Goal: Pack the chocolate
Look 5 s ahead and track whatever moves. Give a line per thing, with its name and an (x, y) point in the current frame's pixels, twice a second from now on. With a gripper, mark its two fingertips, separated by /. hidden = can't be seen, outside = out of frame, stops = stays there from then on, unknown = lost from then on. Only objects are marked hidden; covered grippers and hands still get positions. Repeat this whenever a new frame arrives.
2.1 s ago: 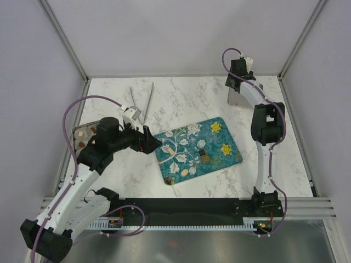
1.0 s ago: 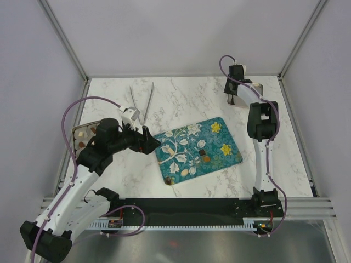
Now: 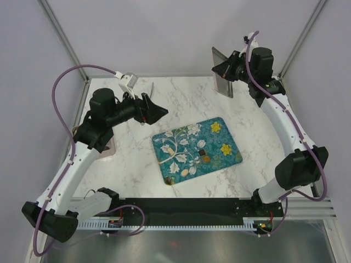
pink tin lid with rabbit picture: (222, 72) (213, 71) (207, 71) (200, 73) (199, 87) (197, 102) (192, 92) (190, 94) (188, 86) (191, 53) (171, 65)
robot's left gripper: (155, 106)/(167, 110) (171, 85)/(175, 91) (181, 66)/(179, 73) (190, 69)/(185, 77) (187, 83)/(185, 84) (186, 97)/(186, 97) (180, 88)/(180, 88) (179, 91)/(179, 91) (180, 94)/(180, 91) (168, 102)/(175, 97) (140, 98)/(154, 93)
robot's right gripper: (215, 69)/(215, 69) (215, 59)/(215, 59) (222, 69)/(222, 69) (218, 75)/(218, 75) (212, 73)/(211, 74) (209, 100)/(211, 102) (210, 118)/(212, 120) (210, 107)/(211, 109) (206, 96)/(207, 96) (209, 66)/(208, 67) (199, 60)/(199, 61)

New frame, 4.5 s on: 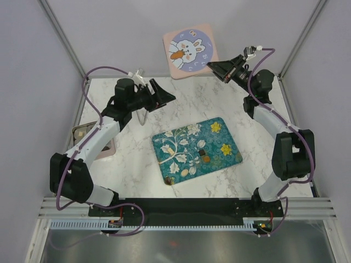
pink tin lid with rabbit picture: (191, 51) (169, 67) (159, 78) (163, 71) (167, 65) (169, 66) (169, 69) (157, 77) (140, 89) (119, 113) (109, 129)
pink tin box of chocolates: (94, 140) (94, 140) (94, 140) (94, 140) (94, 140) (96, 140) (101, 141) (110, 142) stops
robot's left gripper: (167, 103)/(175, 98) (135, 97)/(149, 92) (97, 119)/(108, 110) (105, 131)/(112, 127) (108, 135)/(113, 132) (110, 136)/(115, 133) (120, 140)/(122, 138) (127, 136)/(132, 133) (108, 105)/(116, 98) (93, 112)/(101, 104) (71, 129)/(77, 119)
robot's right gripper: (209, 64)/(208, 65) (196, 62)/(196, 63) (174, 82)/(175, 82) (176, 77)/(178, 78) (184, 70)/(186, 71) (184, 70)/(185, 71) (182, 73)/(183, 74) (171, 81)/(173, 82) (151, 87)/(153, 88) (132, 118)/(133, 118) (121, 133)/(122, 135)

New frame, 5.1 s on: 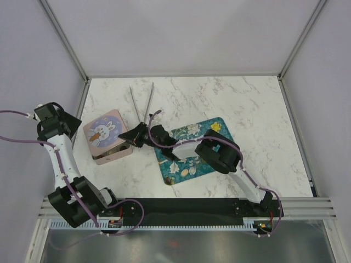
pink tin lid with rabbit picture: (106, 133) (106, 136) (107, 138) stops
robot's left gripper: (73, 132)/(79, 122) (82, 140)/(86, 134) (85, 144)/(89, 138) (89, 141)/(91, 137) (91, 137)/(92, 134) (92, 136)/(93, 134) (93, 136)/(94, 133) (95, 135)/(97, 132) (88, 135)/(90, 131) (91, 135)/(93, 132) (92, 133)/(93, 130)
robot's right gripper: (120, 135)/(121, 136) (118, 139)/(120, 140) (118, 143)/(119, 144) (119, 143)/(120, 144) (122, 142)/(126, 145) (131, 138)/(139, 141) (120, 133)/(131, 132) (125, 137)/(130, 136) (125, 137)/(130, 137) (127, 138)/(131, 138) (124, 141)/(127, 141)

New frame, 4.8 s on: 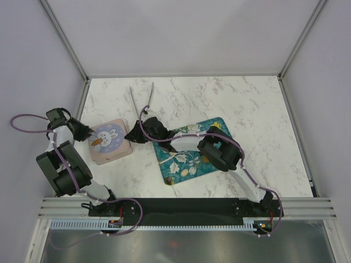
robot's left gripper: (91, 134)/(92, 131) (95, 131)/(97, 128) (96, 129)/(97, 127) (96, 129)/(98, 127) (97, 129)/(98, 127) (98, 129)/(100, 127) (99, 129)/(100, 127) (91, 128)/(93, 125) (95, 136)/(97, 134) (105, 112)/(112, 106) (139, 112)/(150, 114)
robot's right gripper: (127, 138)/(130, 138) (124, 142)/(128, 143) (132, 133)/(132, 133) (117, 152)/(117, 152) (122, 155)/(122, 155) (110, 136)/(110, 136) (116, 145)/(116, 145) (113, 129)/(113, 129) (117, 134)/(117, 134) (140, 122)/(155, 118) (186, 119)/(206, 118)

